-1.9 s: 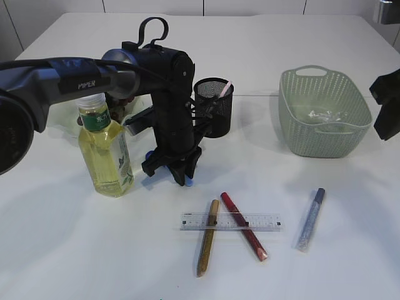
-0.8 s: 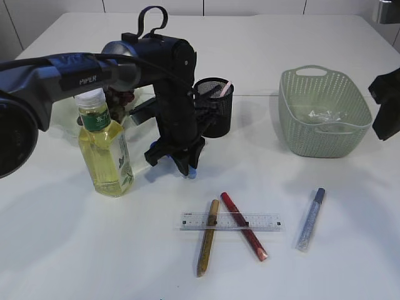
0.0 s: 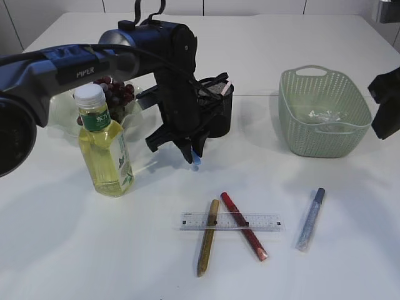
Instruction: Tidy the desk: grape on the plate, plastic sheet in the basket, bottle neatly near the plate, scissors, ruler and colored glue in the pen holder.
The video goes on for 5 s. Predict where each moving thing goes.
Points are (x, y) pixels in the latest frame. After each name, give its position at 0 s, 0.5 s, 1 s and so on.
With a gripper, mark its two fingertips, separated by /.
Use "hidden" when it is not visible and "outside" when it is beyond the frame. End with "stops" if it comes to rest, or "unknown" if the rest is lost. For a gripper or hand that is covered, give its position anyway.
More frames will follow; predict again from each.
blue scissors: (178, 139) (182, 120) (182, 100) (181, 79) (181, 67) (186, 61) (189, 55) (194, 51) (200, 46) (204, 44) (203, 43)
robot's left gripper: (189, 156)/(195, 153) (190, 139)/(195, 135) (188, 121)/(194, 117) (185, 99)/(192, 95) (182, 87)/(189, 84) (181, 82)/(189, 80) (179, 71)/(187, 70) (181, 70)/(189, 69) (182, 60)/(191, 59) (190, 62)/(198, 61) (189, 62)/(197, 61)
robot's right gripper: (380, 132)/outside (380, 132)/outside (380, 132)/outside (380, 132)/outside (380, 131)/outside (377, 127)/outside (375, 124)/outside (366, 113)/(391, 109) (327, 98)/(351, 97) (299, 71)/(320, 73) (254, 47)/(271, 55)

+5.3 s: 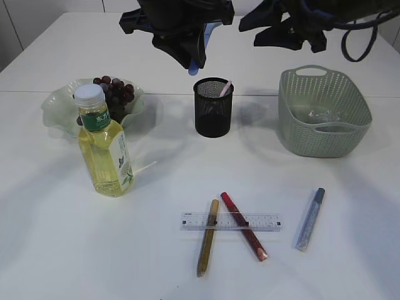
robot's left gripper: (189, 62)/(197, 61) (188, 62)/(197, 61) (188, 62)/(197, 61) (188, 62)/(197, 61) (188, 62)/(197, 61) (188, 62)/(197, 61) (188, 62)/(197, 61) (188, 62)/(197, 61) (187, 62)/(196, 62) (170, 62)/(208, 60) (162, 25)/(195, 24)
robot's right gripper: (239, 26)/(252, 40) (223, 8)/(231, 27) (222, 1)/(228, 20) (214, 2)/(220, 21) (204, 0)/(211, 20) (203, 0)/(209, 20) (203, 1)/(209, 19) (203, 13)/(208, 25) (205, 22)/(206, 24) stops

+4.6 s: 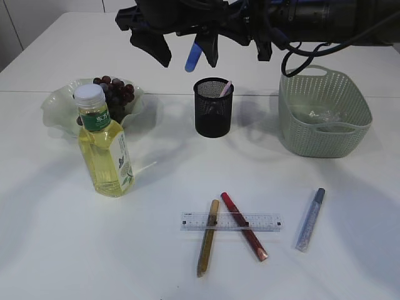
blue scissors: (201, 40) (203, 40) (215, 43) (223, 46) (224, 54) (212, 62) (205, 74) (209, 90) (213, 106) (214, 109) (214, 109)
robot's left gripper: (169, 61)/(209, 59) (157, 4)/(189, 2) outside outside/(9, 15) outside outside outside outside outside outside outside/(17, 175)
robot's right gripper: (205, 20)/(206, 23) (209, 20)/(210, 22) (221, 22)/(222, 24) (227, 27)/(228, 28) (222, 37)/(224, 37) (210, 37)/(212, 37) (201, 48)/(204, 47) (196, 48)/(209, 47) (206, 69)/(220, 71) (221, 90)/(240, 88) (219, 108)/(239, 101)

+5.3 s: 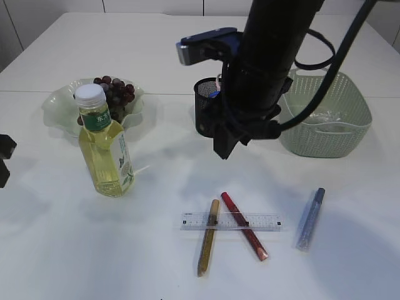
clear plastic ruler: (231, 222) (231, 222) (231, 222) (233, 222) (234, 222) (234, 222) (234, 226) (235, 224) (212, 181) (209, 107) (203, 58)
robot's left gripper: outside/(1, 180) outside outside/(2, 163) outside/(2, 163) outside/(2, 163) outside/(2, 163) outside/(2, 162) outside/(2, 162) outside/(2, 163) outside outside
robot's right gripper: (221, 152)/(239, 140) (197, 187)/(198, 165) (195, 218)/(195, 192) (187, 228)/(189, 202) (192, 236)/(193, 207) (192, 241)/(194, 212) (193, 236)/(194, 218) (194, 233)/(195, 217) (162, 180)/(168, 167) (184, 90)/(190, 83) (186, 6)/(195, 2)

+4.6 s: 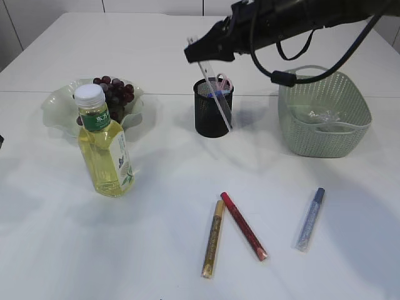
clear plastic ruler: (210, 84) (201, 48) (198, 43) (199, 56) (203, 84) (212, 103) (214, 104) stops
robot's right gripper: (188, 58)/(195, 53) (186, 15)/(195, 9) (183, 9)/(191, 2) (185, 24)/(193, 17) (187, 53)/(196, 46) (185, 50)/(199, 44) (212, 43)/(230, 41) (268, 15)/(292, 11) (313, 98)/(341, 94) (323, 169)/(356, 172) (306, 177)/(338, 184)

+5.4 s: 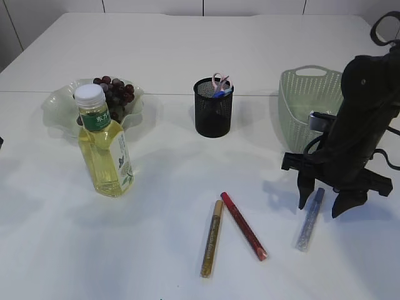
silver glitter glue pen: (311, 219) (311, 219) (311, 219) (311, 219) (310, 219) (306, 212) (288, 191) (232, 102) (229, 48) (219, 39) (216, 47)
robot's right gripper: (302, 204)/(333, 212) (297, 199)/(325, 210) (296, 203)/(325, 214) (301, 207)/(321, 214) (309, 209)/(317, 211) (309, 208)/(315, 210) (286, 183)/(291, 185) (228, 96)/(232, 98) (229, 37)/(232, 39) (218, 29)/(221, 30) (215, 38)/(217, 38)

